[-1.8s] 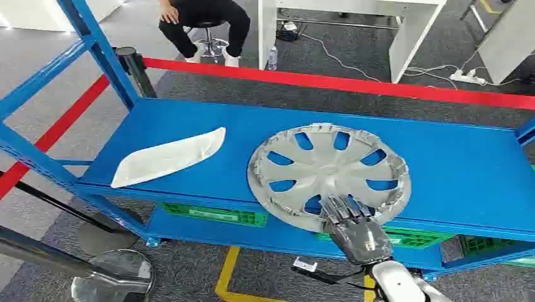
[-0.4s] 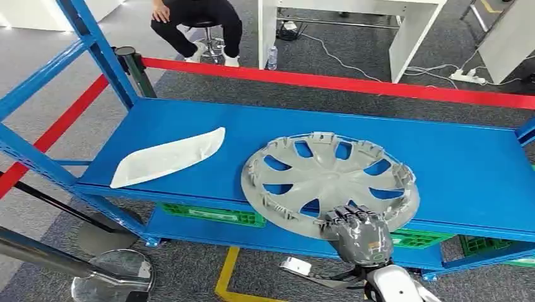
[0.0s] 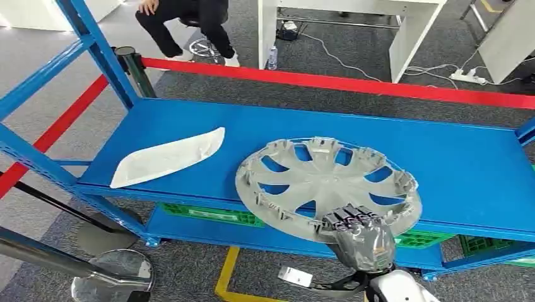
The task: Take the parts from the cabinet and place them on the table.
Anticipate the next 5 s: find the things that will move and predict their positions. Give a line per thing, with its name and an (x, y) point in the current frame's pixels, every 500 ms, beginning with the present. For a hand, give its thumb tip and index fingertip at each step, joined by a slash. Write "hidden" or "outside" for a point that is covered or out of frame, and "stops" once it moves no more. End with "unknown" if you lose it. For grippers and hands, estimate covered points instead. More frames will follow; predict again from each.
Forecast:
grey plastic wheel cover: (329, 189) (332, 165) (394, 160) (427, 170) (406, 173) (375, 174) (352, 174) (332, 174) (331, 178) (333, 178) (322, 183)
right robot hand: (328, 227)/(319, 221) (358, 239)/(353, 227) (414, 252)/(413, 236) (446, 256)/(457, 241) (429, 255)/(441, 238) (401, 253)/(411, 234) (384, 249)/(389, 230) (369, 246)/(369, 228) (367, 247)/(367, 230) (370, 248)/(370, 232) (358, 249)/(355, 232)

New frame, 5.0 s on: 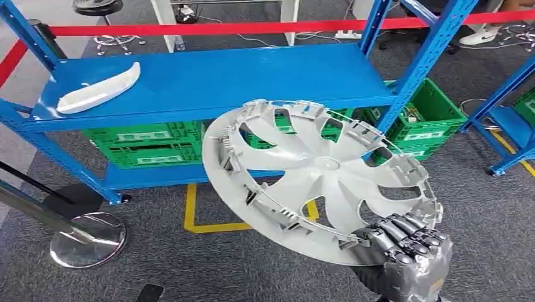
grey plastic wheel cover: (322, 183) (306, 183) (299, 186) (294, 188) (294, 189) (302, 190) (319, 192) (344, 194) (363, 195) (370, 194) (378, 193)
right robot hand: (358, 249)/(355, 232) (338, 240)/(336, 225) (329, 242)/(326, 227) (324, 243)/(320, 228) (326, 243)/(322, 228) (331, 245)/(328, 230) (343, 249)/(341, 234) (364, 254)/(365, 239) (380, 257)/(384, 241) (386, 257)/(390, 240) (393, 257)/(396, 240)

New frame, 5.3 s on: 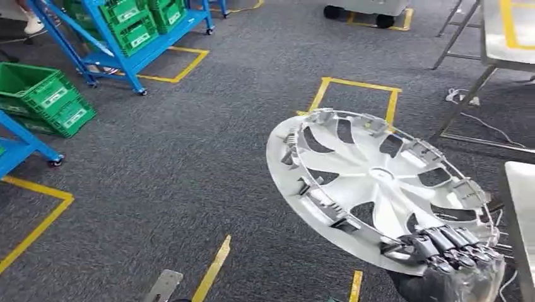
grey plastic wheel cover: (382, 192) (403, 196) (433, 199) (494, 196) (530, 198) (531, 211) (526, 220) (521, 215) (519, 199) (500, 169) (447, 152)
right robot hand: (396, 257)/(400, 239) (422, 265)/(424, 247) (455, 272)/(454, 253) (502, 274)/(500, 253) outside outside outside outside outside (493, 187)/(494, 170) (430, 172)/(425, 155)

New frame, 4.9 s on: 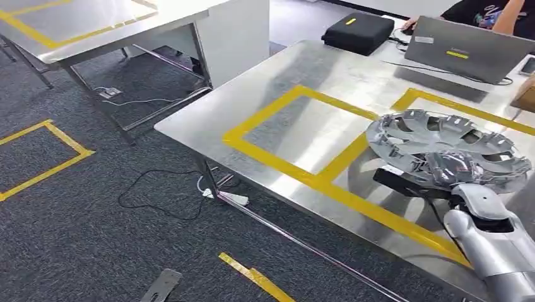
grey plastic wheel cover: (449, 152) (437, 151) (429, 153) (435, 155) (441, 158) (438, 156) (422, 148) (406, 139) (411, 129) (436, 123) (488, 129)
right robot hand: (433, 172)/(428, 155) (421, 172)/(415, 156) (424, 174)/(418, 156) (446, 175)/(439, 153) (467, 177)/(460, 150) (464, 187)/(468, 159) (424, 212)/(457, 186) (385, 236)/(445, 213) (370, 246)/(423, 220) (363, 249)/(400, 222) (367, 267)/(392, 250)

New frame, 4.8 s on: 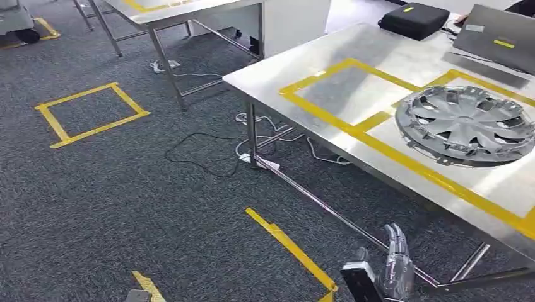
grey plastic wheel cover: (465, 124) (522, 137) (532, 158) hidden hidden hidden hidden hidden hidden hidden hidden
right robot hand: (361, 248)/(387, 225) (376, 297)/(400, 287) outside outside outside outside outside outside outside outside outside

